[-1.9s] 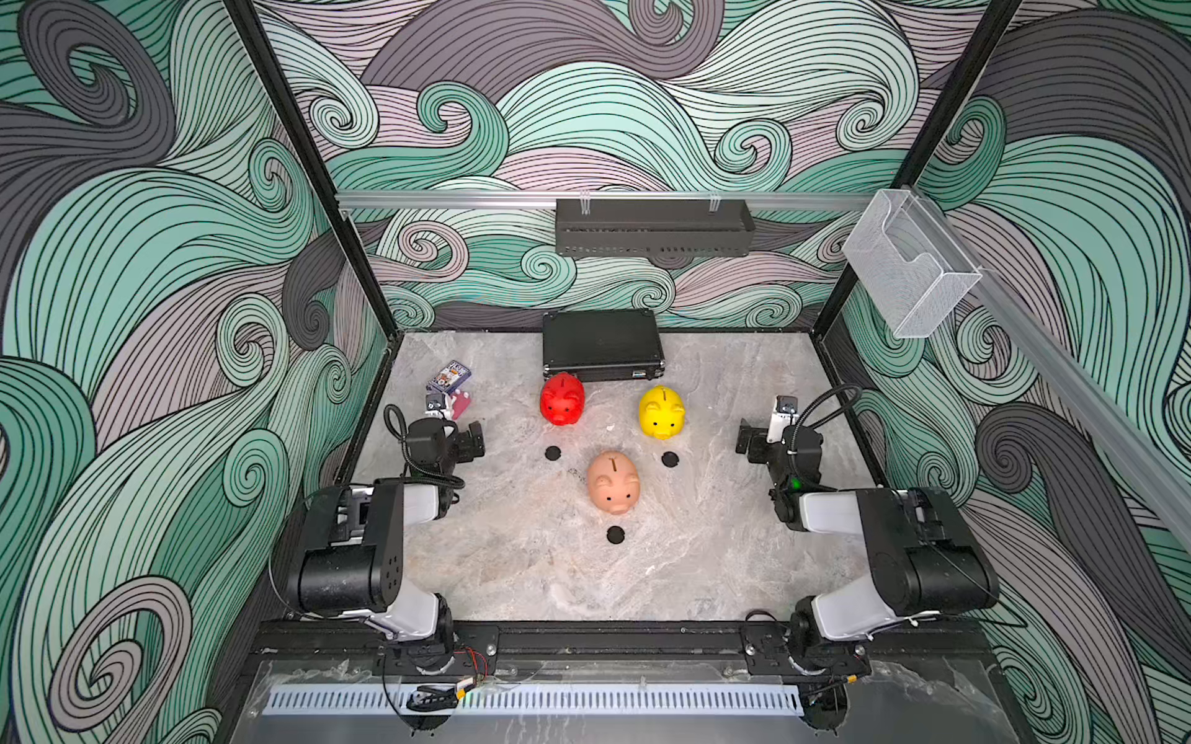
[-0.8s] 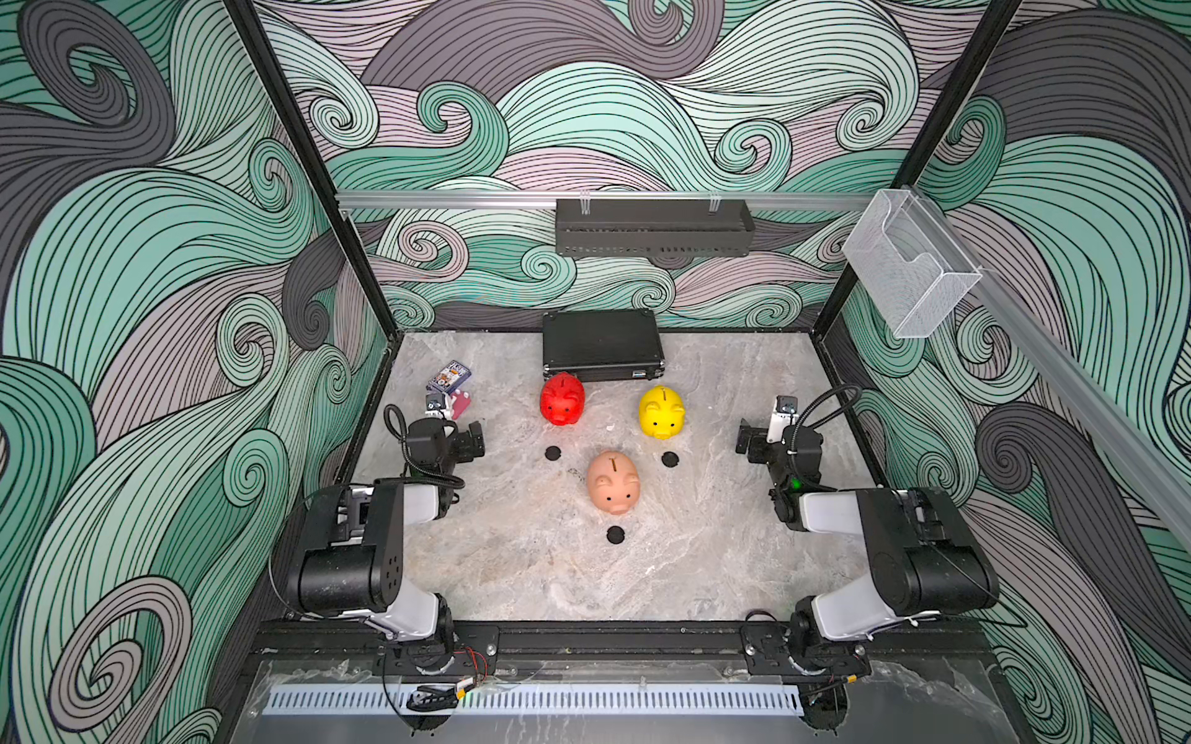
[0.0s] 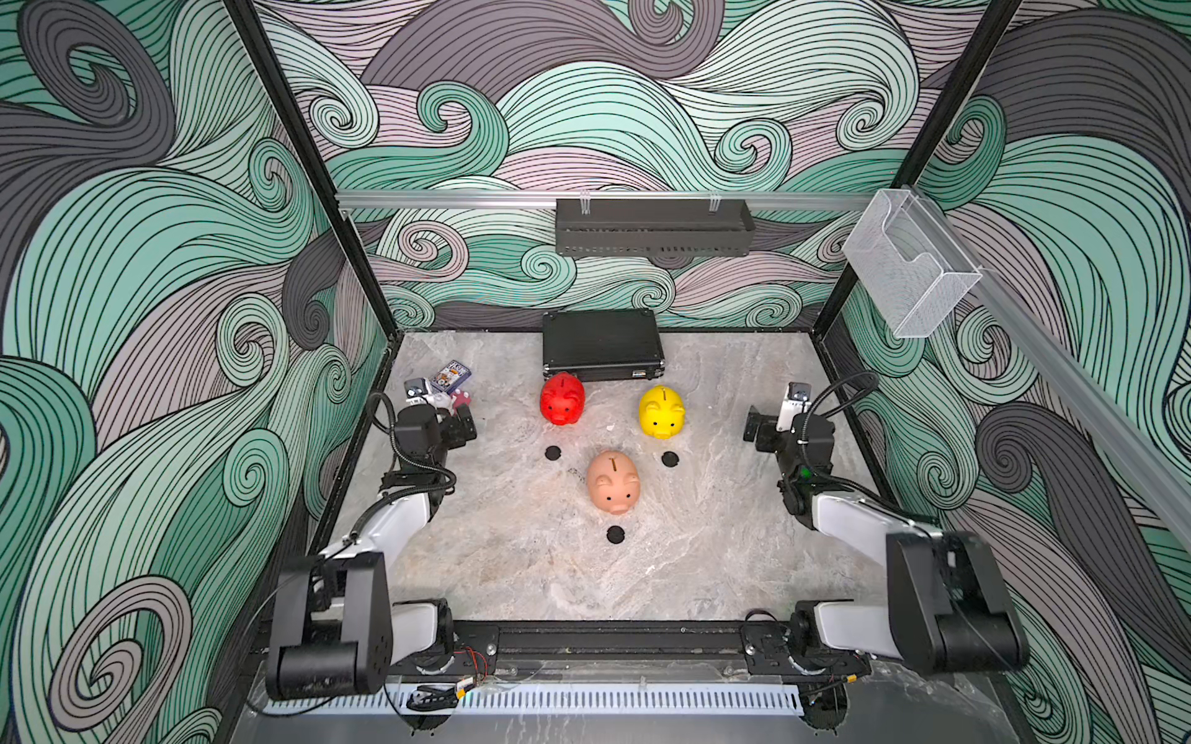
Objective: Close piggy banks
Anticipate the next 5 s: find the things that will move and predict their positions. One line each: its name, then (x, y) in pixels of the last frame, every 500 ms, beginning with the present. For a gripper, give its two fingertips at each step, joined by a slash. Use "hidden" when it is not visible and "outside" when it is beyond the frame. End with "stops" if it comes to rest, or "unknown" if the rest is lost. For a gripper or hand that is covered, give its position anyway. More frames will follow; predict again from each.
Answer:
pink piggy bank: (612, 482) (612, 482) (612, 482) (612, 482) (612, 482) (612, 482) (615, 482) (619, 479) (617, 469) (614, 461) (616, 458)
robot's left gripper: (417, 418)/(463, 406) (409, 424)/(448, 395) (472, 437)/(499, 415) (554, 483)/(583, 473) (586, 492)/(613, 487) (594, 485)/(616, 482) (595, 486)/(613, 483) (598, 481)/(612, 479) (594, 472)/(606, 468) (591, 464)/(601, 460) (587, 460)/(596, 455)
robot's right gripper: (752, 407)/(799, 412) (782, 382)/(825, 402) (742, 420)/(769, 435) (674, 452)/(695, 461) (646, 458)/(666, 464) (635, 464)/(654, 468) (629, 467)/(647, 470) (627, 467)/(646, 470) (623, 457)/(643, 460) stops

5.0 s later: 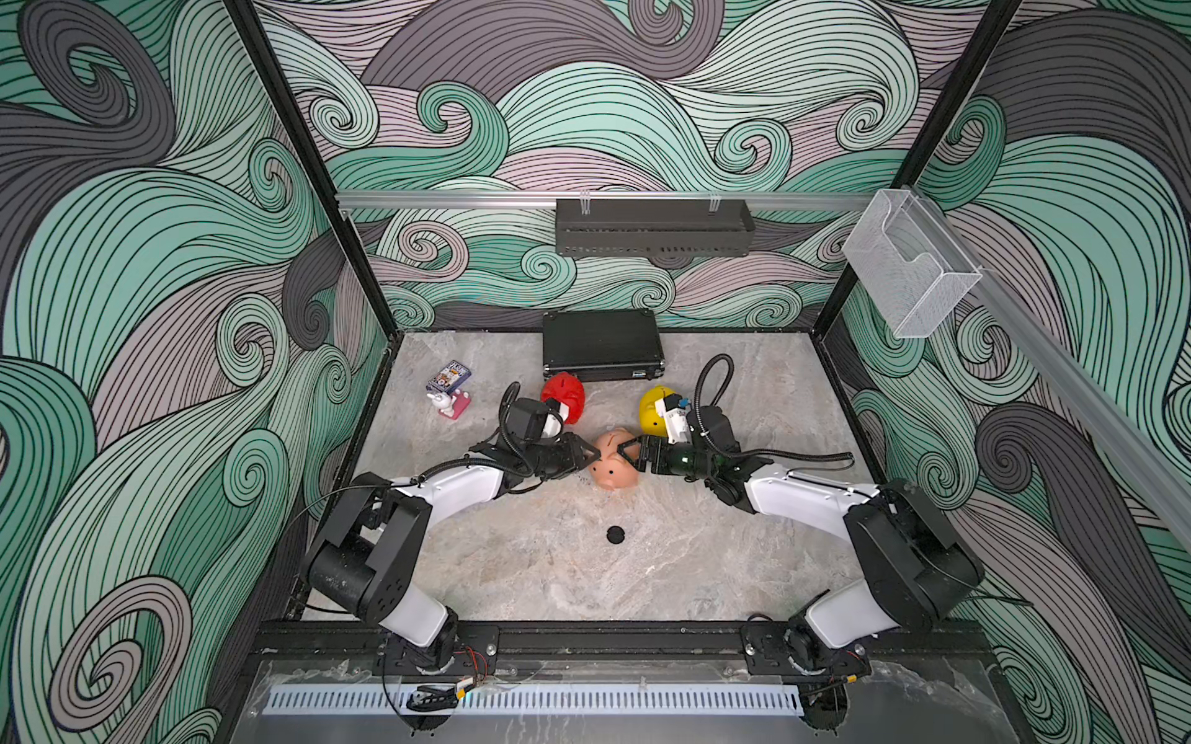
pink piggy bank: (616, 458) (594, 446) (599, 452) (597, 450) (596, 448) (596, 446) (596, 443) stops
robot's left gripper: (587, 460)/(596, 455) (569, 483)/(580, 477) (568, 484)/(579, 478) (562, 476)/(577, 471) (561, 458)/(578, 453) (557, 464)/(578, 458) (561, 456)/(584, 450) (569, 457)/(589, 451) (574, 458)/(594, 452) (572, 454)/(595, 447) (574, 444)/(596, 438)
robot's right gripper: (618, 449)/(642, 452) (615, 443)/(639, 445) (614, 448)/(637, 451) (611, 445)/(633, 449) (607, 438)/(624, 442) (600, 429)/(617, 432) (600, 424)/(620, 429) (597, 419)/(615, 424) (592, 412)/(613, 417) stops

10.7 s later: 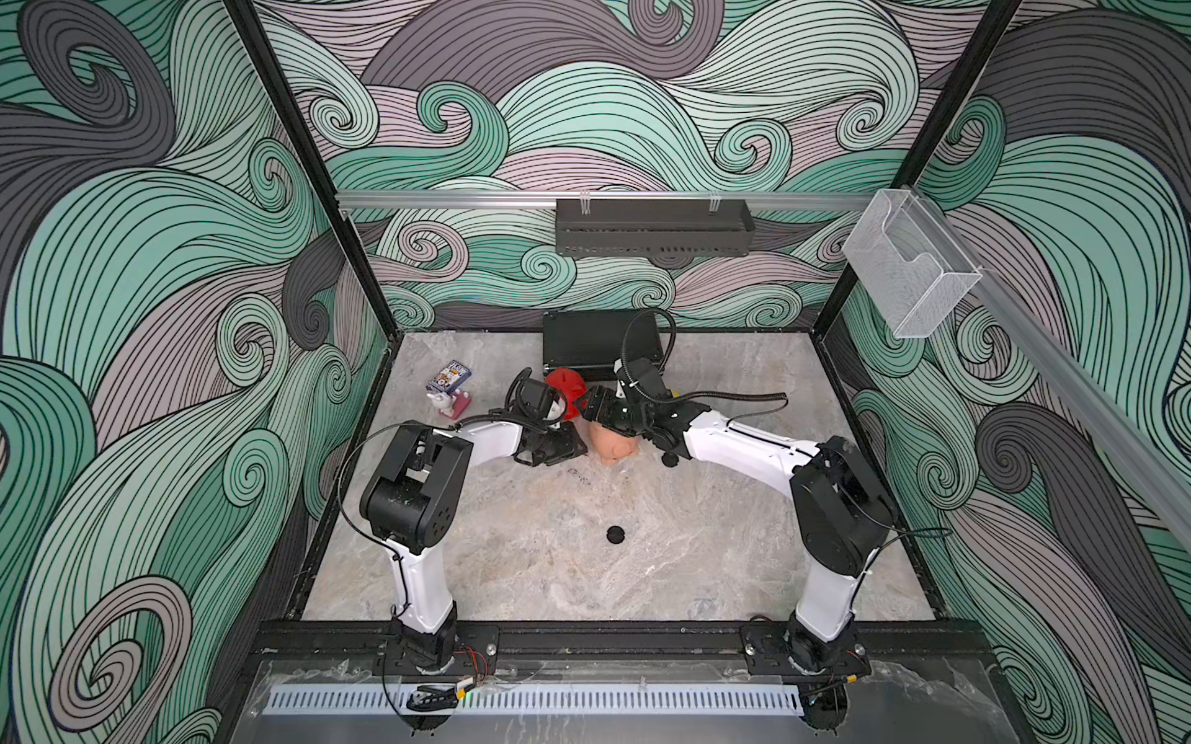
robot's left gripper: (573, 455)/(586, 450) (571, 455)/(584, 451) (562, 448)/(577, 443) (564, 467)/(584, 461) (586, 473)/(614, 467) (593, 459)/(630, 455) (594, 444)/(636, 440) (596, 446)/(640, 443) (591, 448)/(635, 445) (575, 460)/(619, 461) (575, 461)/(620, 462)
robot's right gripper: (577, 402)/(600, 413) (582, 407)/(608, 414) (609, 397)/(637, 399) (634, 421)/(661, 421) (632, 428)/(657, 428) (625, 410)/(649, 411) (626, 410)/(650, 412) (626, 409)/(650, 411) (626, 409)/(650, 411) (626, 409)/(650, 411) (615, 393)/(639, 393)

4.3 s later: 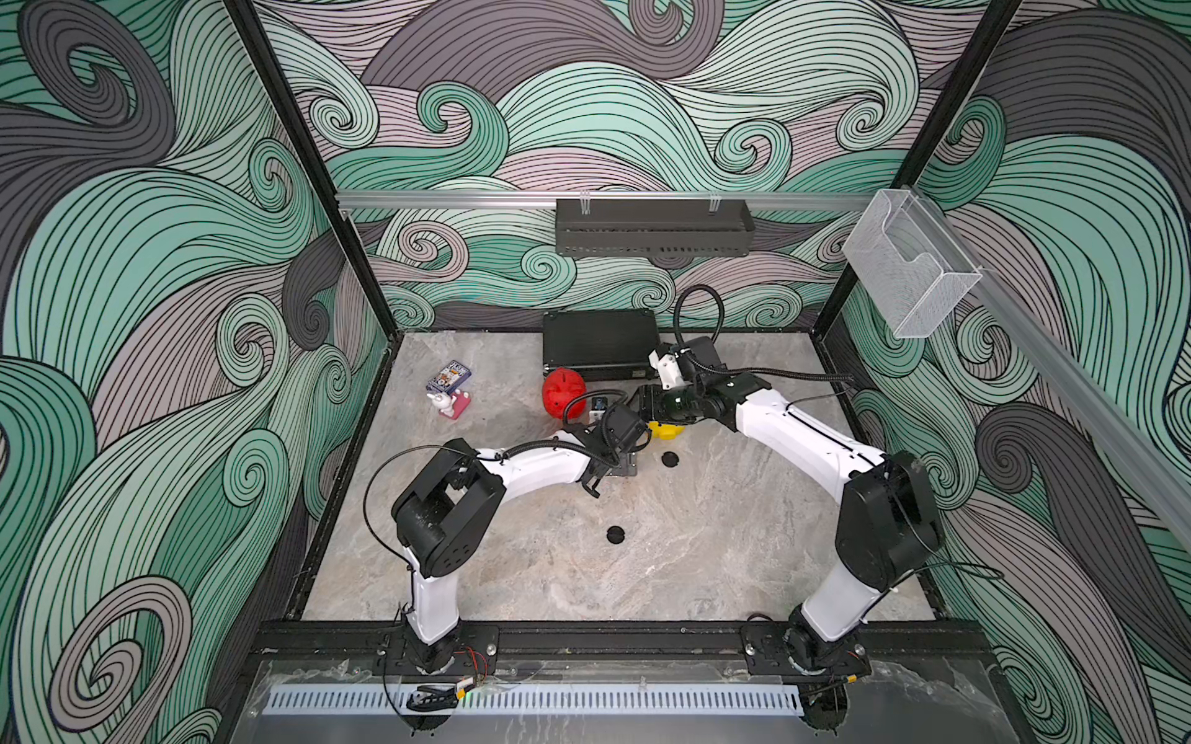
robot's left gripper: (580, 458)/(624, 457) (571, 459)/(616, 461) (581, 454)/(625, 455) (579, 452)/(620, 451) (570, 453)/(610, 452) (563, 451)/(603, 449) (572, 443)/(611, 443) (569, 444)/(606, 443) (558, 445)/(596, 443) stops
robot's right gripper: (626, 409)/(650, 411) (621, 400)/(644, 401) (609, 390)/(632, 390) (609, 403)/(631, 401) (617, 409)/(635, 406) (620, 396)/(640, 393) (619, 395)/(631, 394) (626, 402)/(635, 401) (629, 408)/(638, 406) (611, 381)/(623, 379) (609, 394)/(618, 392)

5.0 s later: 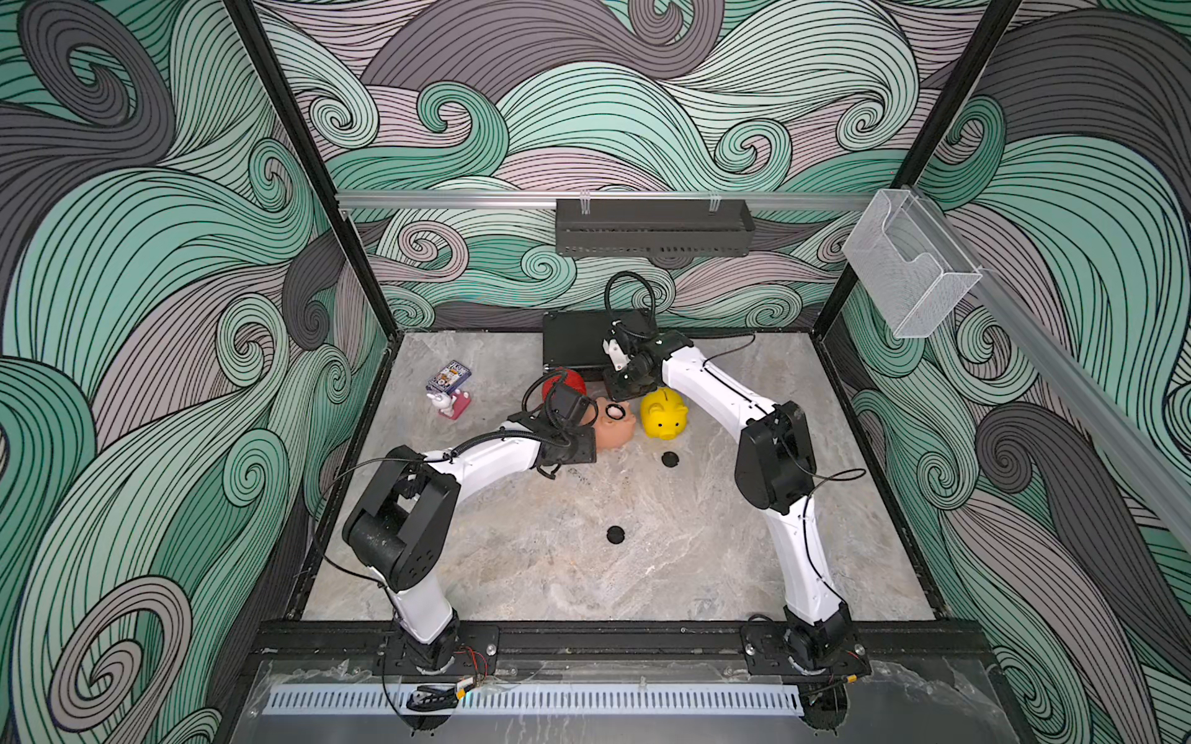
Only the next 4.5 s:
robot's left gripper: (563, 451)/(592, 448) (560, 446)/(589, 443) (554, 448)/(582, 445) (560, 442)/(583, 440) (559, 442)/(581, 440) (557, 438)/(578, 436) (559, 425)/(579, 422) (566, 430)/(586, 428) (563, 433)/(583, 430) (517, 422)/(550, 417)
robot's right gripper: (609, 395)/(619, 393) (621, 408)/(633, 406) (621, 402)/(633, 399) (623, 417)/(634, 415) (624, 422)/(636, 419) (629, 398)/(640, 396) (630, 405)/(640, 403) (626, 406)/(636, 405) (628, 409)/(638, 407) (649, 449)/(663, 445)

